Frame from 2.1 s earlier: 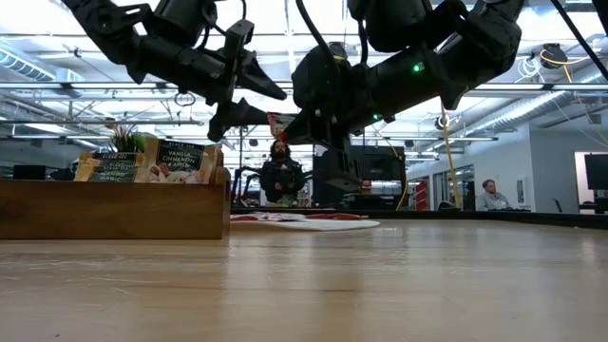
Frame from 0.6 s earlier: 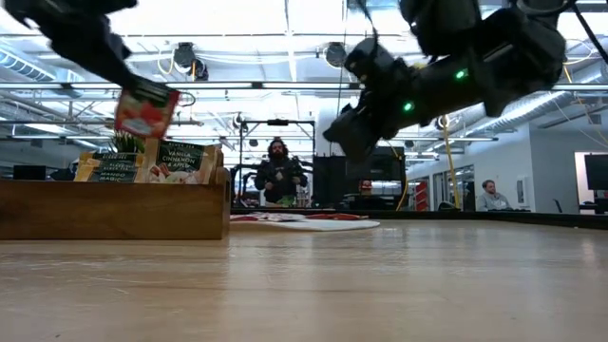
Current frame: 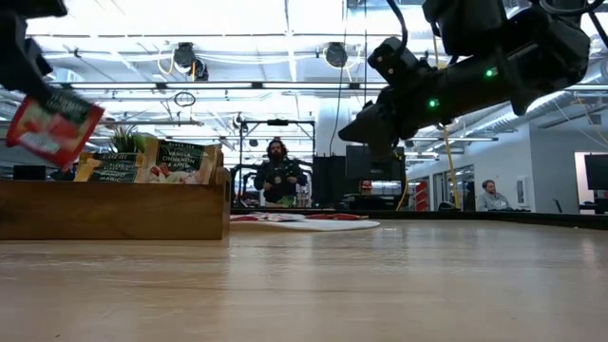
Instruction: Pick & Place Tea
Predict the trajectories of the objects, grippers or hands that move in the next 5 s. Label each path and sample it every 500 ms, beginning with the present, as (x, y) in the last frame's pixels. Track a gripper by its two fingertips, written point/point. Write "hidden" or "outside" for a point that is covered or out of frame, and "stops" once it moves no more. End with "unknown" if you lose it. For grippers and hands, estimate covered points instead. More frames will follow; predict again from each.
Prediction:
red strawberry tea packet: (55, 127) (38, 161) (45, 177) (48, 179) (43, 183) (38, 187) stops
robot's left gripper: (51, 98)/(51, 98) (39, 137)/(39, 137) (43, 161)/(43, 162) (50, 164)/(49, 164) (48, 171)/(48, 171) (65, 165)/(65, 168) (40, 146)/(21, 136) (38, 169)/(37, 169) (23, 208)/(23, 208) (20, 228)/(19, 228) (9, 220)/(9, 220)

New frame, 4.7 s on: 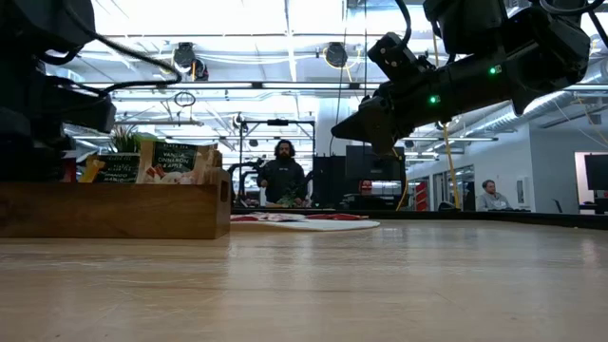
red strawberry tea packet: (338, 217) (338, 217) (338, 217) (338, 217) (338, 217) (338, 217) (338, 217) (338, 217) (339, 217) (340, 207) (318, 162)
robot's left gripper: (28, 223)/(27, 223) (20, 217)/(20, 217) (44, 191)/(44, 191) (150, 85)/(150, 85) (161, 51)/(159, 48) (172, 42)/(171, 40) stops
robot's right gripper: (332, 132)/(337, 128) (332, 132)/(337, 128) (332, 132)/(337, 128) (334, 139)/(339, 135) (309, 121)/(310, 122) (336, 178)/(343, 176) (331, 199)/(336, 194) (347, 207)/(354, 202) (346, 224)/(353, 219) (351, 219)/(352, 218) (310, 147)/(310, 146)

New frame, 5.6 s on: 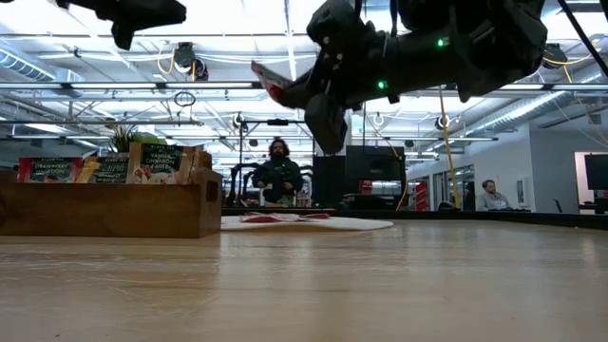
red strawberry tea packet: (273, 84) (273, 100) (272, 99) (273, 100) (263, 93) (96, 80) (42, 147) (43, 174) (39, 189) stops
robot's left gripper: (188, 16)/(188, 11) (250, 63)/(254, 46) (267, 106)/(277, 78) (272, 90)/(276, 74) (262, 82)/(262, 81) (108, 65)/(108, 65) (50, 128)/(50, 128) (59, 163)/(59, 163) (60, 177)/(57, 177) (59, 141)/(52, 135) (4, 210)/(3, 210)
robot's right gripper: (280, 99)/(281, 98) (282, 114)/(282, 114) (281, 114)/(282, 113) (282, 118)/(282, 117) (277, 119)/(279, 114) (292, 134)/(296, 127) (291, 133)/(294, 129) (292, 133)/(294, 129) (286, 133)/(288, 129) stops

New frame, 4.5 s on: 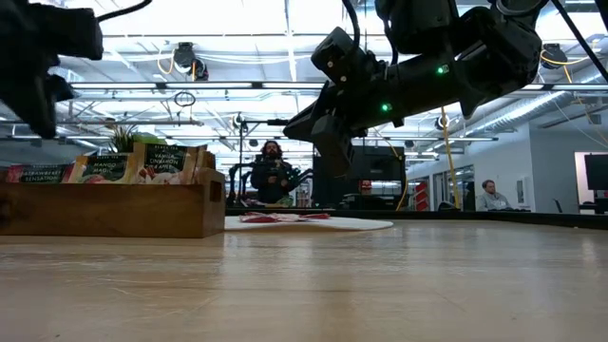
red strawberry tea packet: (38, 191) (42, 189) (46, 188) stops
robot's left gripper: (59, 141)/(52, 135) (4, 210)/(3, 210) (22, 221)/(21, 221) (45, 213)/(45, 213) (27, 211)/(27, 211) (166, 77)/(166, 77) outside (191, 22)/(190, 12) stops
robot's right gripper: (286, 133)/(288, 129) (286, 133)/(288, 129) (286, 133)/(288, 129) (286, 134)/(288, 130) (286, 134)/(288, 130) (287, 136)/(289, 133) (302, 160)/(305, 157) (315, 165)/(324, 161) (315, 206)/(319, 200) (332, 214)/(337, 208) (327, 217)/(331, 211)

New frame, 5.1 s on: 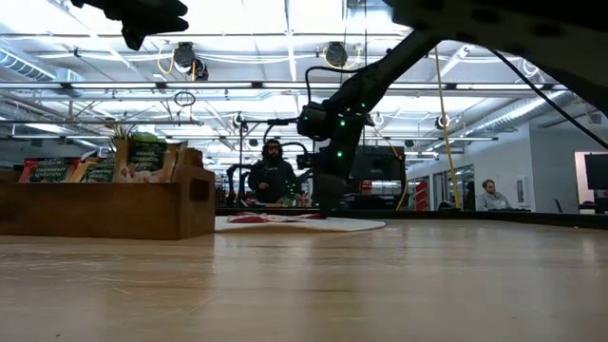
red strawberry tea packet: (309, 217) (308, 216) (296, 192) (281, 161) (241, 92) (245, 69) (247, 72) (246, 78) (247, 80) (249, 79) (225, 76)
robot's left gripper: (192, 24)/(190, 11) (192, 24)/(190, 11) (192, 24)/(190, 11) (192, 24)/(190, 10) outside (209, 2)/outside (256, 58)/(262, 39) (256, 66)/(263, 48) (235, 79)/(243, 63) (241, 78)/(248, 61) (247, 77)/(247, 77)
robot's right gripper: (324, 216)/(327, 210) (311, 213)/(314, 209) (320, 218)/(320, 218) (294, 165)/(294, 164) (243, 124)/(244, 123) (262, 91)/(262, 90) (260, 96)/(260, 95) (261, 98)/(262, 97) (263, 98)/(263, 97) (263, 98)/(263, 97) (262, 104)/(264, 101)

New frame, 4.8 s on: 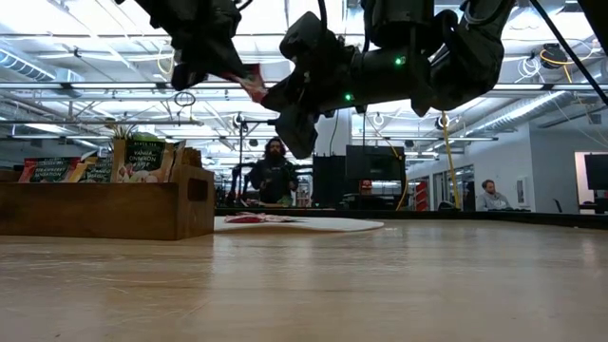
red strawberry tea packet: (249, 82) (189, 68) (31, 107) (32, 136) (33, 164) (36, 177) (38, 179) (37, 181) (36, 184) hidden (27, 185)
robot's left gripper: (246, 82)/(248, 76) (192, 67)/(192, 67) (31, 95)/(30, 95) (20, 137)/(19, 137) (17, 169)/(16, 169) (58, 143)/(45, 150) (30, 134)/(16, 136) (32, 177)/(31, 177) (7, 216)/(7, 216) (6, 214)/(4, 215) (15, 199)/(14, 199)
robot's right gripper: (263, 99)/(263, 98) (286, 126)/(292, 119) (335, 112)/(340, 109) (343, 119)/(347, 117) (343, 120)/(347, 118) (343, 120)/(347, 118) (343, 121)/(347, 119) (345, 128)/(348, 126) stops

